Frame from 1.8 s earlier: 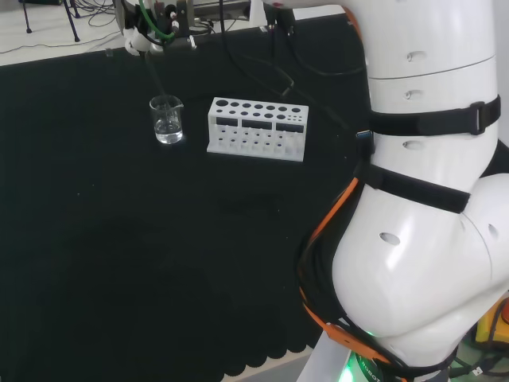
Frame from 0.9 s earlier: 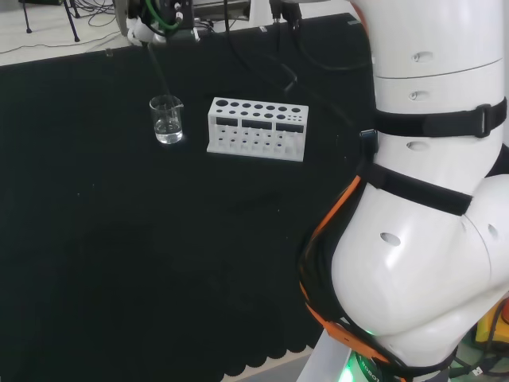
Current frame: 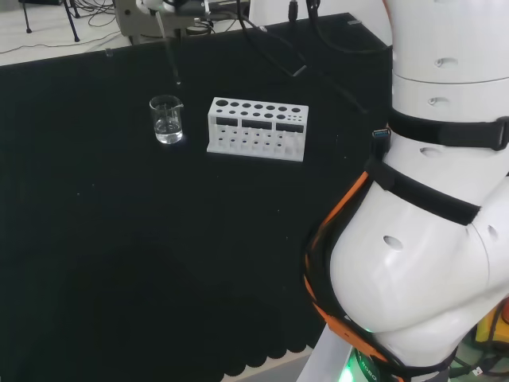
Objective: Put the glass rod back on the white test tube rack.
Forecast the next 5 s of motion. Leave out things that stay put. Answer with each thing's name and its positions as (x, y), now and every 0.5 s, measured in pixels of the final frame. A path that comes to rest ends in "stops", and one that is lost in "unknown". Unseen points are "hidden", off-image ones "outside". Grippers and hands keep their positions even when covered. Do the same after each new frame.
glass rod: (167, 46) (196, 39) (210, 35) (220, 34) (226, 34) (228, 34) (230, 37) (228, 43) (225, 48) (222, 53) (218, 56)

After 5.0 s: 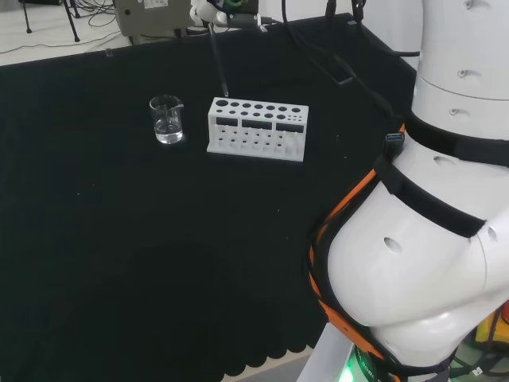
glass rod: (218, 56) (223, 58) (224, 60) (225, 62) (225, 65) (227, 71) (229, 77) (232, 83) (234, 90) (237, 92) (239, 92)
robot's hand: outside (180, 0) (183, 1) (182, 5) (183, 9) (181, 13) (186, 21) (192, 26) (194, 32) (206, 39) (210, 36)

